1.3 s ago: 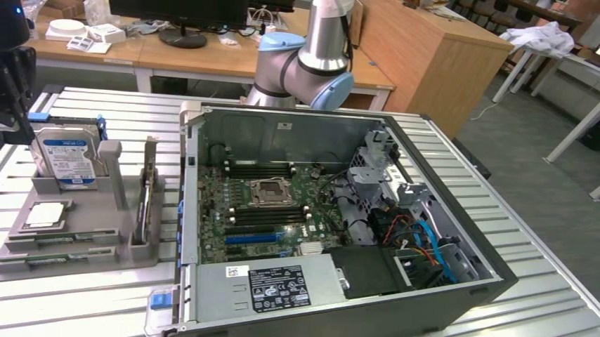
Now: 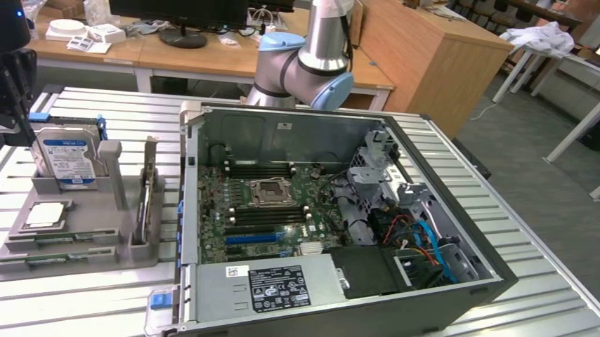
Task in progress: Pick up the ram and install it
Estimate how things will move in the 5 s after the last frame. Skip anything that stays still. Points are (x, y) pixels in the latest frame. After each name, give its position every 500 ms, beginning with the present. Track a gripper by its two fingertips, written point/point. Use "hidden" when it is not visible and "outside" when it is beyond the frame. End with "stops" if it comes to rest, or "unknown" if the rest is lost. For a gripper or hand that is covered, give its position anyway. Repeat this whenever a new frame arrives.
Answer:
gripper: (25, 143)/(25, 143) (25, 143)/(25, 143) (28, 138)/(22, 148) (30, 136)/(20, 150) (31, 138)/(22, 152) (33, 142)/(24, 156) (35, 146)/(27, 160) (37, 150)/(29, 164) (40, 153)/(31, 168) (42, 157)/(34, 171) (44, 161)/(36, 175)

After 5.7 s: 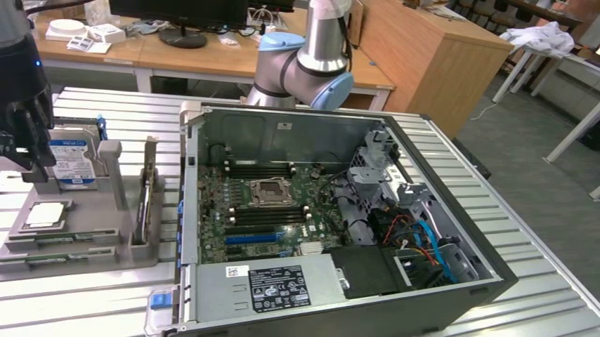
gripper: (47, 166)/(40, 180) (49, 169)/(42, 183) (51, 172)/(44, 187) (52, 175)/(46, 190) (54, 178)/(48, 193) (55, 181)/(49, 195) (57, 184)/(51, 198) (58, 186)/(52, 200) stops

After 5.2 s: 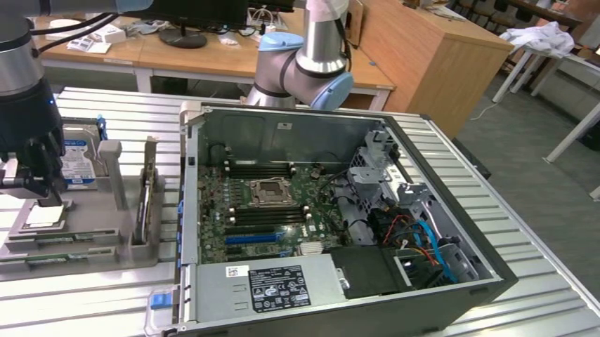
gripper: (59, 190)/(54, 204) (61, 194)/(55, 208) (62, 196)/(56, 211) (62, 198)/(57, 212) (62, 199)/(57, 213) (63, 200)/(58, 214) (63, 202)/(58, 216) (64, 203)/(59, 217) stops

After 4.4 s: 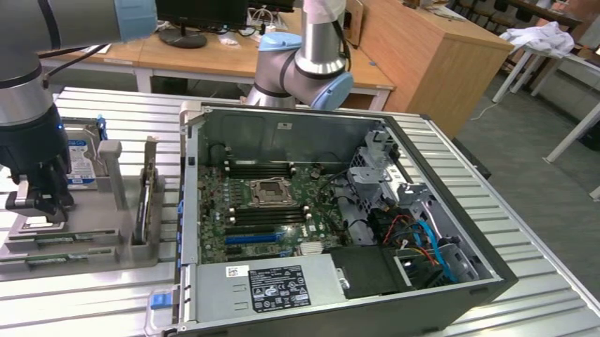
gripper: (65, 206)/(60, 220) (65, 206)/(60, 220) (65, 207)/(60, 221) (64, 210)/(59, 224) (62, 214)/(57, 229) (60, 218)/(55, 233) (59, 221)/(53, 237) (58, 225)/(52, 241) stops

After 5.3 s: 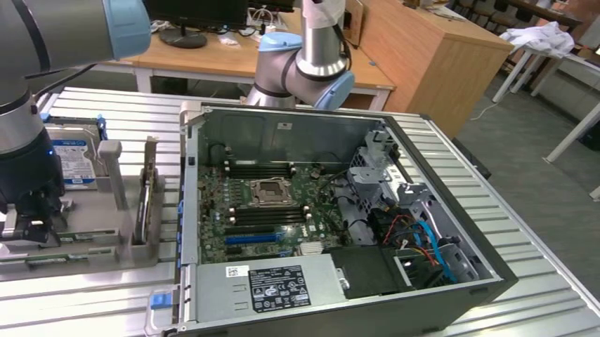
gripper: (58, 229)/(53, 245) (59, 231)/(54, 247) (60, 233)/(54, 248) (61, 235)/(55, 250) (61, 236)/(56, 251) (61, 236)/(56, 252) (61, 237)/(55, 253) (61, 237)/(55, 253) (61, 239)/(56, 255) stops

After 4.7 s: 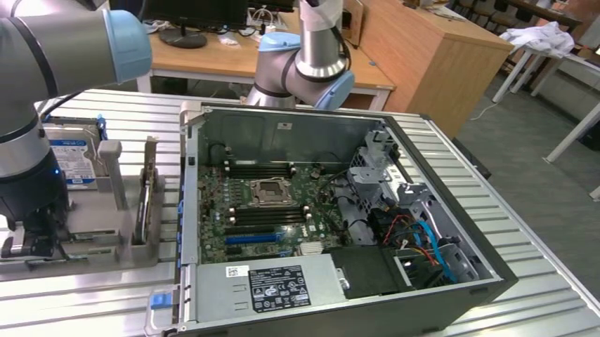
gripper: (63, 242)/(58, 258) (64, 244)/(58, 259) (64, 245)/(59, 260) (65, 246)/(59, 262) (65, 247)/(60, 263) (66, 247)/(61, 263) (74, 246)/(69, 262) (78, 246)/(73, 262) stops

